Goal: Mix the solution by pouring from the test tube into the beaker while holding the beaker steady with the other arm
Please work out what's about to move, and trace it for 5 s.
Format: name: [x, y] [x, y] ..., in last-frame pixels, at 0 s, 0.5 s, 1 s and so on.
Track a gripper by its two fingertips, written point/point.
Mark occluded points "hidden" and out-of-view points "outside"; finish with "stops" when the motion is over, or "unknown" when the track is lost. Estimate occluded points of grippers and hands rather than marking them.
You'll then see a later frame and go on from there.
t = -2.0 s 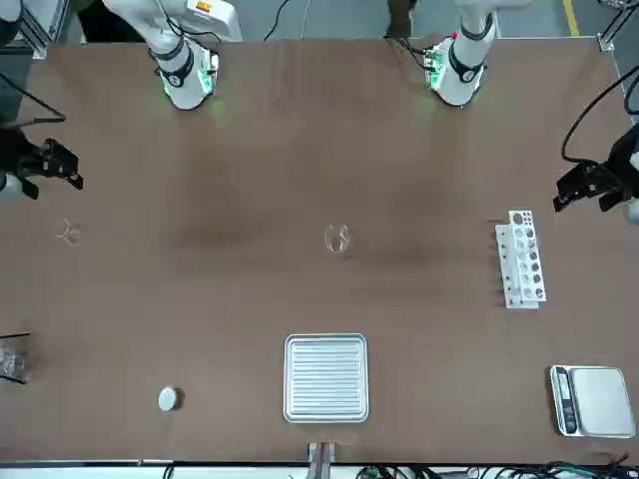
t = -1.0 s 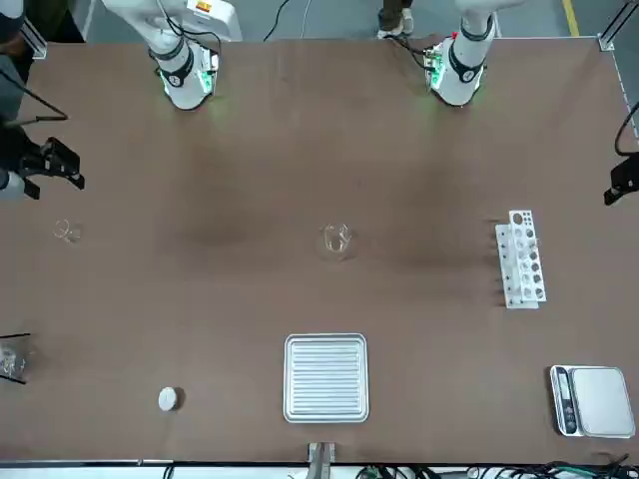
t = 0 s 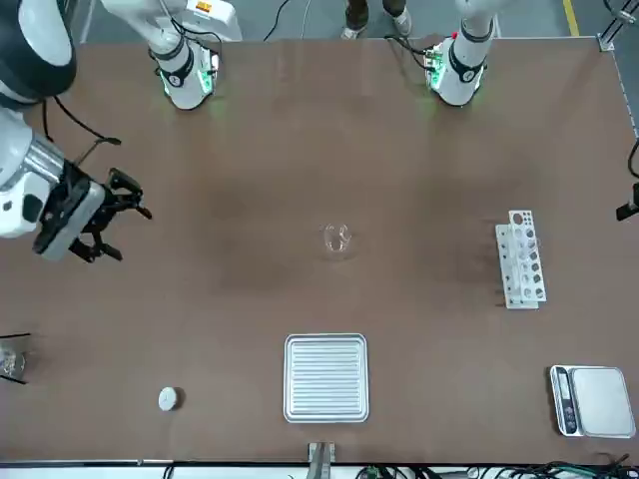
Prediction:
left gripper: [152, 218]/[121, 259] [194, 235]/[171, 282] [240, 236]/[224, 280] [272, 235]/[261, 277] [282, 230]/[274, 270] [292, 225]/[287, 264] [301, 226]/[296, 264] [309, 232]/[302, 269] [314, 235]/[308, 271] [319, 233]/[313, 268] [321, 236]/[315, 272]
right gripper: [618, 219]/[637, 237] [601, 225]/[628, 261] [603, 215]/[620, 259] [594, 212]/[605, 259] [570, 220]/[578, 261] [545, 227]/[551, 264] [532, 232]/[536, 264] [526, 235]/[530, 261] [522, 236]/[525, 258] [522, 238]/[524, 255] [522, 243]/[524, 255]

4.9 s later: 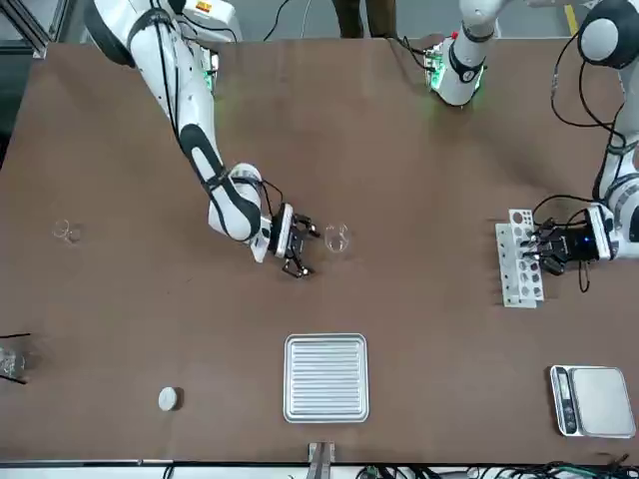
glass test tube: [524, 249] [525, 249] [525, 249] [528, 249] [530, 249] [532, 245] [533, 245] [536, 242] [537, 242] [538, 242] [541, 239]
left gripper: [321, 237]/[315, 272] [324, 233]/[319, 268] [327, 229]/[323, 264] [332, 224]/[327, 259] [334, 220]/[330, 255] [335, 219]/[332, 255] stops
right gripper: [521, 242]/[523, 254] [523, 243]/[525, 255] [525, 244]/[527, 255] [528, 243]/[530, 254] [528, 242]/[531, 253] [530, 239]/[533, 249] [531, 238]/[534, 249] [535, 236]/[537, 246] [536, 235]/[538, 245] [537, 233]/[539, 244] [541, 228]/[544, 240]

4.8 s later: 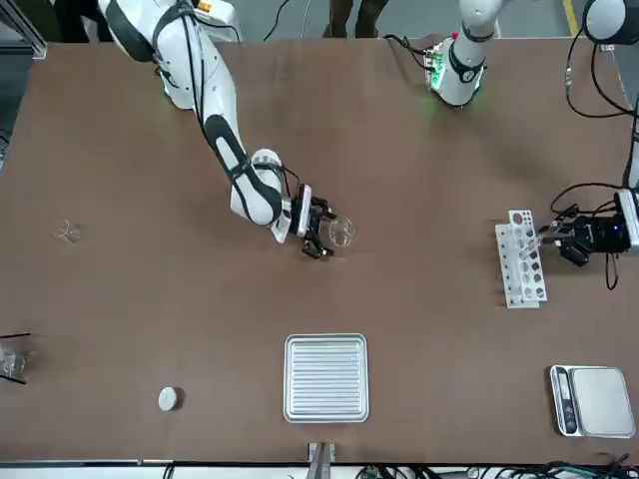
glass test tube: [539, 241] [544, 236] [548, 231] [538, 234] [521, 239] [505, 242] [484, 244] [447, 246] [414, 245] [390, 243] [375, 238]
right gripper: [539, 231]/[542, 242] [545, 225]/[547, 237] [550, 220]/[552, 232] [537, 225]/[538, 237] [520, 233]/[520, 245] [506, 238]/[505, 251] [483, 239]/[481, 252] [445, 240]/[443, 253] [412, 239]/[411, 251] [389, 238]/[388, 250] [375, 233]/[374, 245]

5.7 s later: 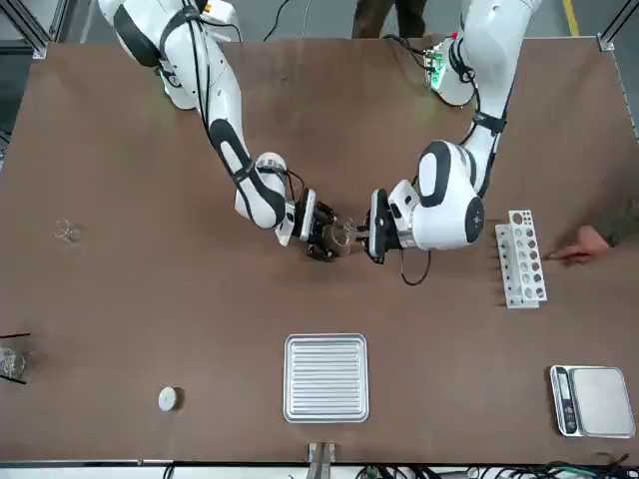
glass test tube: [355, 232] [357, 231] [359, 231] [361, 231] [365, 233] [368, 236] [371, 236] [373, 237] stops

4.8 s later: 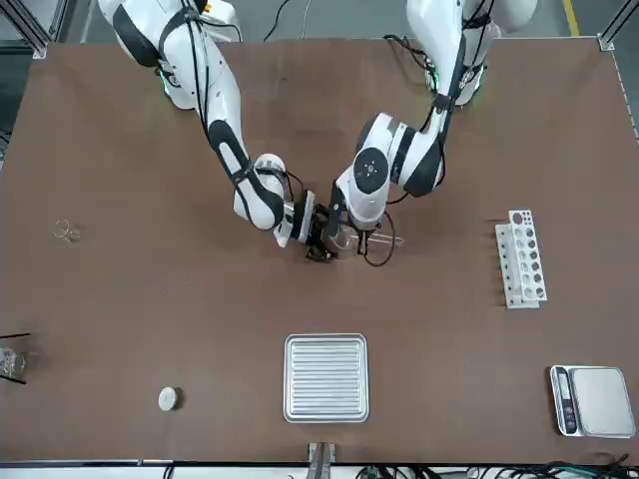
glass test tube: [375, 238] [376, 239] [377, 240] [377, 238] [377, 238] [377, 238] [377, 239] [377, 239] [386, 245] [399, 251] [417, 254]
right gripper: [363, 232]/[362, 244] [363, 233]/[362, 245] [364, 233]/[363, 246] [363, 232]/[362, 244] [363, 232]/[361, 244] [362, 232]/[360, 244] [362, 232]/[360, 245] [362, 232]/[360, 245] [376, 238]/[375, 251] [394, 244]/[394, 257] [416, 247]/[417, 260]

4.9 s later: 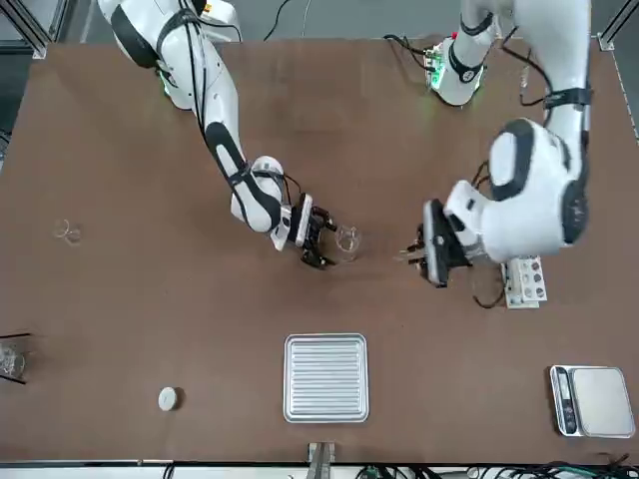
glass test tube: [408, 256] [451, 244] [494, 232] [522, 222] [547, 216] [549, 227] [542, 235] [538, 240] [537, 243] [535, 244] [533, 246]
left gripper: [338, 229]/[335, 263] [332, 234]/[325, 269] [326, 239]/[315, 275] [316, 244]/[306, 281] [305, 254]/[294, 291] [301, 262]/[287, 301] [299, 270]/[280, 311] [293, 279]/[269, 317] [285, 282]/[258, 314] [276, 273]/[246, 297] [239, 271]/[206, 284]
right gripper: [407, 249]/[408, 262] [451, 236]/[451, 249] [495, 223]/[493, 236] [526, 207]/[525, 219] [551, 199]/[551, 211] [555, 209]/[555, 221] [548, 219]/[549, 231] [545, 224]/[545, 236] [543, 229]/[544, 241] [542, 230]/[543, 242] [538, 234]/[539, 246]

